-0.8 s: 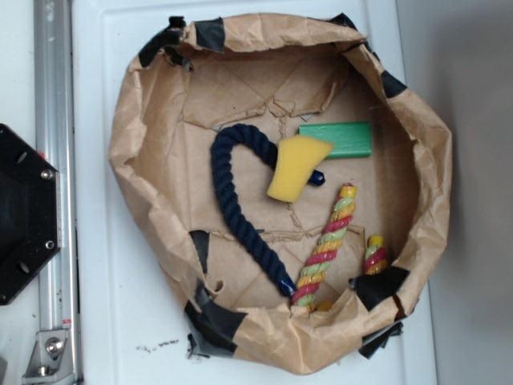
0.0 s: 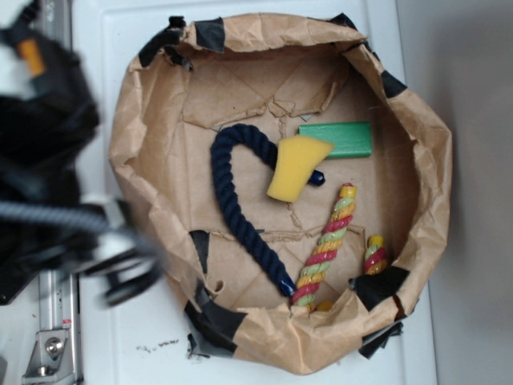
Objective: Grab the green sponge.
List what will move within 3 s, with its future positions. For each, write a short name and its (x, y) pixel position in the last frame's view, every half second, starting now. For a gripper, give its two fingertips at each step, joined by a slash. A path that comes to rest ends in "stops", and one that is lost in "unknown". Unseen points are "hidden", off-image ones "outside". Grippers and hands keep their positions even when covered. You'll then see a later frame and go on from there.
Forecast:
yellow sponge: (297, 166) (299, 166) (307, 167) (302, 187) (289, 181) (276, 175) (269, 172)
black robot gripper: (60, 132)/(72, 229) (226, 110)/(234, 188) (293, 120)/(285, 188) (330, 124)/(319, 195) (331, 124)/(321, 188) (332, 124)/(323, 181) (333, 124)/(325, 176)

